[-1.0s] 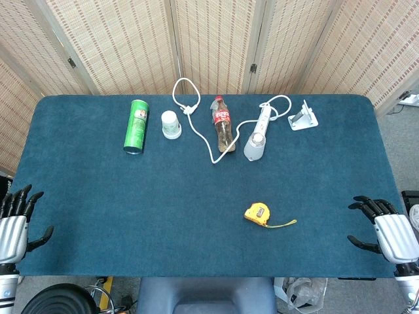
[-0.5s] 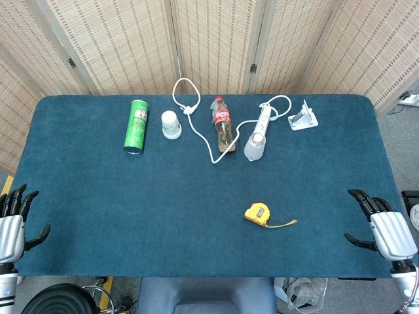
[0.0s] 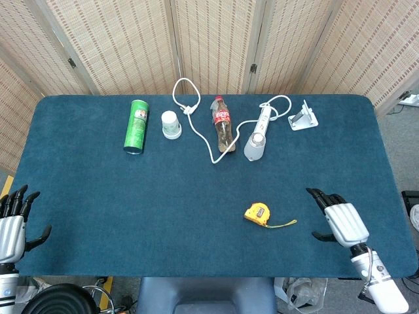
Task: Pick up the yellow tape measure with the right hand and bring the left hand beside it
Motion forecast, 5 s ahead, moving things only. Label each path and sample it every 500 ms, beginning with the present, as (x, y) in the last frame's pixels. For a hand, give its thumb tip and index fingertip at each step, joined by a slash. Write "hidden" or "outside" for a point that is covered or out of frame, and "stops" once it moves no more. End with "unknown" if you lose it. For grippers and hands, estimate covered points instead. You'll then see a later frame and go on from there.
yellow tape measure: (258, 214) (258, 214) (258, 213) (260, 211) (260, 211) (253, 211) (224, 200) (200, 192) (184, 190) (178, 190) (177, 191)
left robot hand: (50, 226)/(40, 192) (48, 227)/(37, 193) (47, 226)/(35, 193) (49, 226)/(37, 193) (50, 227)/(39, 194) (58, 222)/(49, 188) (101, 208)/(93, 167) (136, 202)/(131, 161) (158, 201)/(153, 162) (168, 201)/(162, 164) (172, 202)/(166, 165)
right robot hand: (312, 233)/(306, 188) (275, 229)/(265, 186) (261, 227)/(248, 186) (265, 225)/(251, 186) (263, 224)/(251, 193) (257, 222)/(247, 197) (229, 211)/(217, 187) (205, 204)/(194, 179) (188, 203)/(178, 177) (182, 203)/(174, 177) (181, 204)/(173, 178)

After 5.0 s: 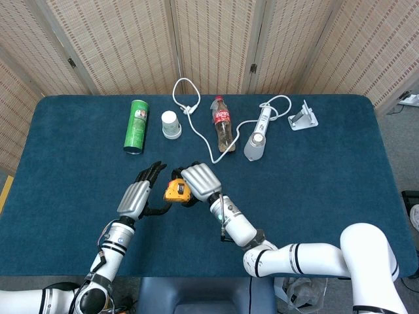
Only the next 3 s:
yellow tape measure: (177, 191) (179, 191) (183, 190) (187, 189) (189, 188) (194, 186) (208, 181)
left robot hand: (172, 202)/(166, 165) (170, 201)/(164, 164) (167, 196)/(160, 163) (162, 193)/(158, 163) (162, 190)/(164, 185) (155, 187)/(156, 183) (136, 181)/(137, 177)
right robot hand: (181, 204)/(173, 178) (183, 204)/(175, 179) (187, 203)/(177, 177) (190, 202)/(182, 177) (192, 201)/(185, 176) (198, 198)/(190, 174) (211, 194)/(203, 169)

